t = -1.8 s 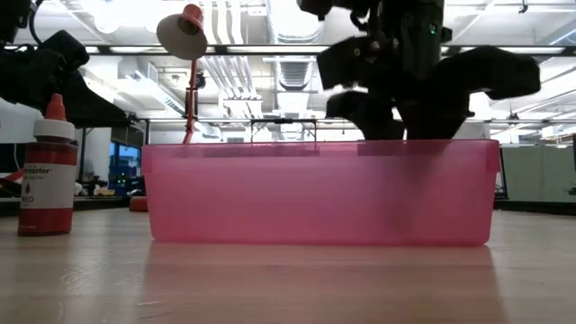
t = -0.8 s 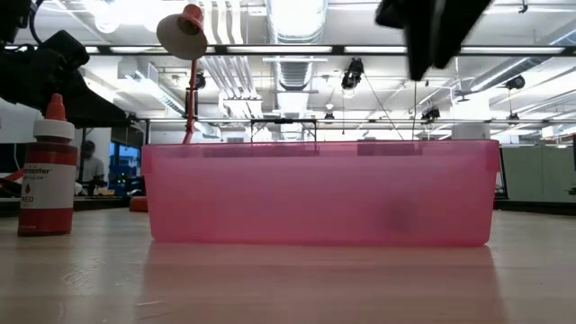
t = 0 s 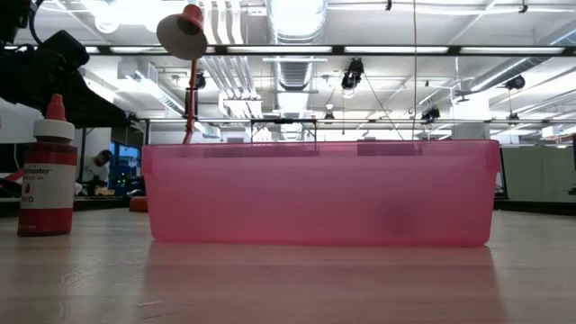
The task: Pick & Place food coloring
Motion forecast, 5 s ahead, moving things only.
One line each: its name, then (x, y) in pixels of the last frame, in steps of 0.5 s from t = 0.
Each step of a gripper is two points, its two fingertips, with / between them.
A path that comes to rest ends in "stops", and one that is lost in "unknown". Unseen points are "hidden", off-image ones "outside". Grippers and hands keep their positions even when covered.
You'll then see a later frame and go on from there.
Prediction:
dark food coloring bottle: hidden hidden hidden hidden hidden hidden hidden hidden (387, 5) (375, 57) (355, 142)
robot's right gripper: outside outside outside outside outside outside outside outside outside (348, 85)/(344, 87) (332, 150)/(329, 151)

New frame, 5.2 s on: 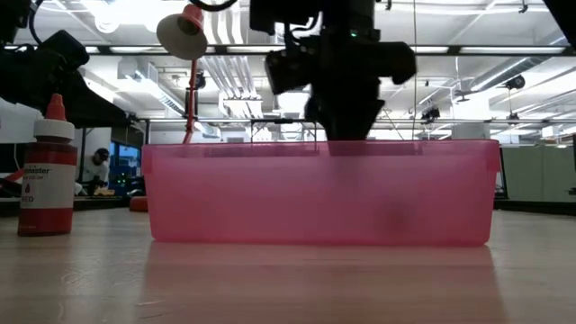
dark food coloring bottle: (347, 176) (362, 193) (374, 208) stops
robot's right gripper: (347, 172)/(344, 173) (369, 187)/(365, 187) (372, 206)/(369, 205) (369, 205)/(363, 203) (370, 163)/(363, 165) (365, 112)/(363, 118) (351, 115)/(363, 119) (360, 140)/(387, 141) (378, 173)/(405, 170) (380, 190)/(406, 186) (382, 200)/(406, 195)

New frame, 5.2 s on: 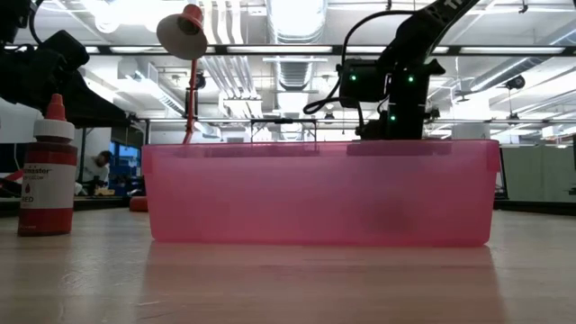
grayish food coloring bottle: hidden hidden hidden hidden hidden (331, 85) (339, 110) (352, 151) (365, 193) (361, 196) (364, 191)
robot's right gripper: (383, 201)/(406, 196) (384, 200)/(401, 197) (386, 201)/(398, 199) (390, 200)/(394, 199) (379, 173)/(382, 172) (338, 93)/(340, 96) (343, 95)/(343, 98) (361, 145)/(356, 145) (373, 171)/(366, 170) (367, 174)/(360, 173) (366, 168)/(360, 168)

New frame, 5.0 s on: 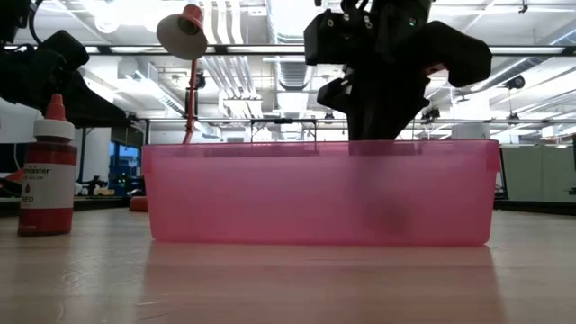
grayish food coloring bottle: (364, 191) (378, 207) (373, 209) stops
robot's right gripper: (366, 168)/(360, 168) (382, 186)/(375, 186) (384, 186)/(372, 185) (356, 162)/(346, 162) (303, 100)/(301, 102) (299, 109)/(309, 113) (302, 162)/(316, 160) (310, 179)/(329, 177) (315, 189)/(334, 186) (317, 198)/(336, 195) (319, 200)/(335, 197)

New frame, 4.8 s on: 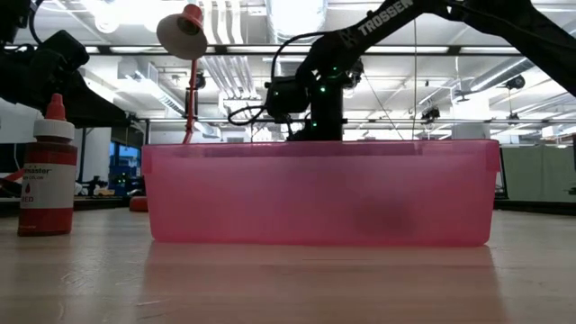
red food coloring bottle: hidden hidden hidden hidden (350, 118) (365, 89) (363, 84) (359, 125) (367, 181) (374, 205) (378, 208)
robot's right gripper: (318, 200)/(336, 197) (321, 200)/(333, 198) (324, 200)/(327, 199) (331, 185)/(334, 184) (345, 132)/(347, 132) (370, 90)/(369, 92) (357, 58)/(351, 61) (365, 124)/(358, 126) (376, 185)/(369, 185) (378, 205)/(371, 204) (381, 203)/(366, 201)

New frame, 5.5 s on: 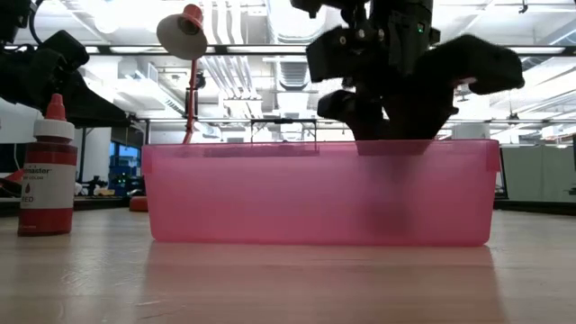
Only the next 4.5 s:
robot's right gripper: (397, 186)/(376, 185) (374, 127)/(356, 129) (351, 39)/(338, 50) (337, 20)/(327, 36) (298, 65)/(307, 78) (284, 110)/(301, 119) (289, 154)/(310, 159) (295, 184)/(319, 186) (306, 201)/(327, 200) (306, 201)/(319, 201)

